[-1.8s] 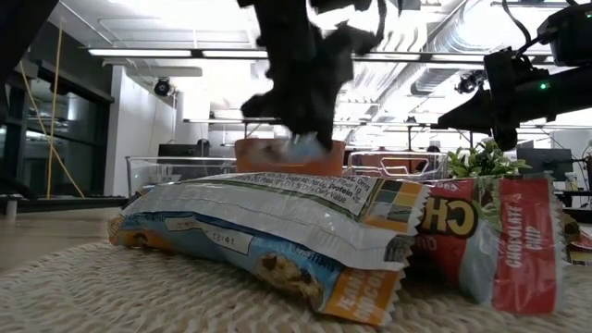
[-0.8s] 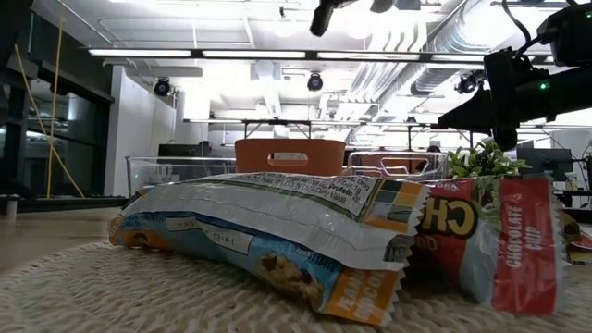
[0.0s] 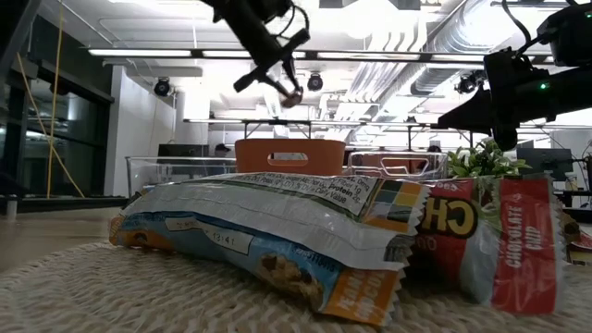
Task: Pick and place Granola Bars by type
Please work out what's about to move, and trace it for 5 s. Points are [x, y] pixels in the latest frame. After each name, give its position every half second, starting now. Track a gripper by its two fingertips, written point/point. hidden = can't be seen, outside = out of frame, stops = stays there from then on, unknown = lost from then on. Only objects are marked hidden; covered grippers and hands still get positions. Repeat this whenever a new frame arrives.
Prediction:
robot's left gripper: [294, 101]/[301, 96] [285, 148]/[293, 144] [284, 150]/[293, 147] [284, 149]/[301, 141] [275, 56]/[282, 48] outside [237, 45]/[243, 39] [266, 125]/[275, 119] [260, 173]/[292, 157] [255, 206]/[292, 195] [256, 233]/[294, 225]

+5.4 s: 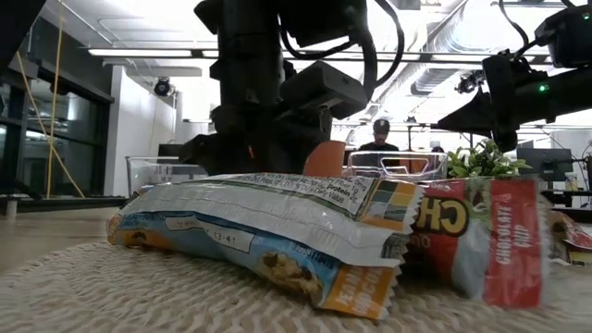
red granola bar: hidden hidden [298, 57] hidden hidden hidden [366, 65] [377, 111] [375, 132] hidden hidden
blue and orange peanut granola bar: [271, 235] [266, 234] [261, 233] stops
red Chewy chocolate chip granola bar: [391, 235] [382, 233] [372, 231] stops
robot's left gripper: [246, 243]/[274, 239] [246, 226]/[256, 224] [260, 153]/[268, 148] outside outside [371, 13]/[373, 5] [371, 77]/[374, 71] [383, 120]/[388, 115] [375, 139]/[381, 134] [377, 148]/[391, 136] [379, 65]/[387, 47]

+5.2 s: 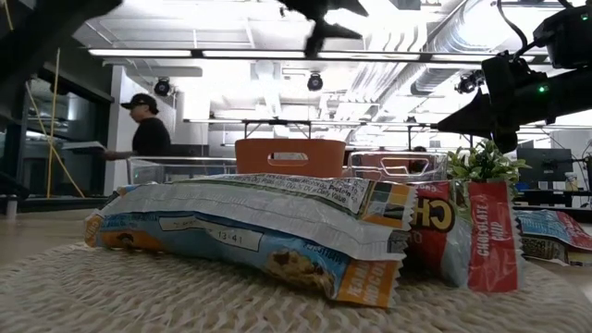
robot's left gripper: [361, 34]/[369, 15] [308, 25]/[316, 8] [288, 35]/[306, 19] [265, 74]/[288, 59] [286, 119]/[312, 102] [294, 170]/[323, 155] [299, 185]/[327, 173] [301, 224]/[329, 216] [297, 236]/[323, 233] [297, 235]/[319, 233] [299, 231]/[309, 229]

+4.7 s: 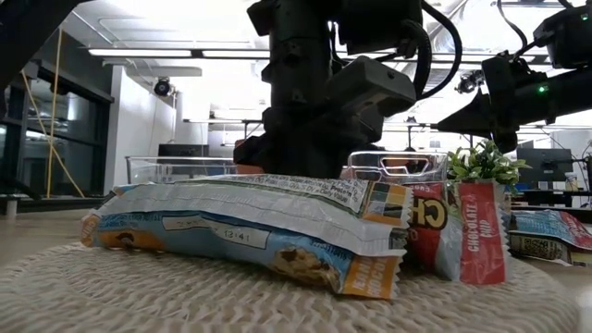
blue and red granola bar: hidden [310, 178] [340, 93] hidden hidden hidden [402, 93] [392, 112] [379, 134] [372, 147] hidden
robot's left gripper: [301, 235]/[313, 233] [283, 213]/[292, 211] [337, 118]/[344, 111] outside outside [422, 17]/[425, 8] [406, 92]/[409, 86] [386, 135]/[390, 130] [370, 151]/[376, 147] [366, 158]/[372, 154] [365, 164]/[371, 161]

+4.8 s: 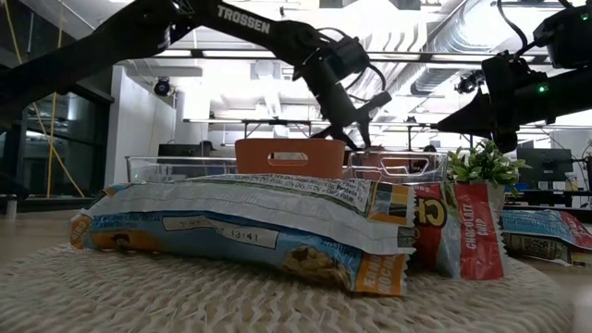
robot's left gripper: [365, 159]/[371, 156] [368, 163]/[374, 159] [367, 164]/[377, 157] [371, 160]/[389, 147] [386, 143]/[390, 139] [375, 67]/[375, 67] outside outside outside [135, 9]/[135, 9] outside

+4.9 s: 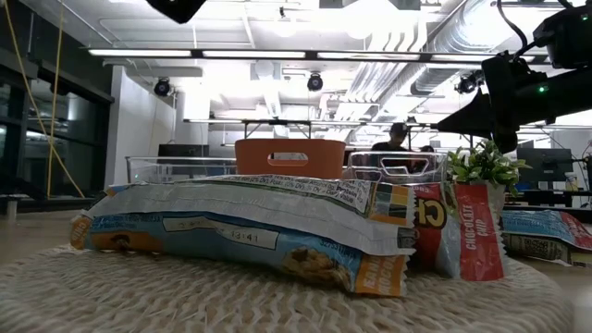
blue and orange peanut granola bar: [252, 229] [252, 229] [252, 229] [252, 229] [252, 229] [252, 226] [252, 224] [274, 115] hidden hidden hidden
robot's left gripper: outside [148, 86]/[104, 70] [219, 128]/[123, 113] [241, 138]/[154, 133] [233, 189]/[135, 197] [218, 238]/[137, 256] [202, 242]/[170, 249] [239, 136]/[216, 136] outside outside outside

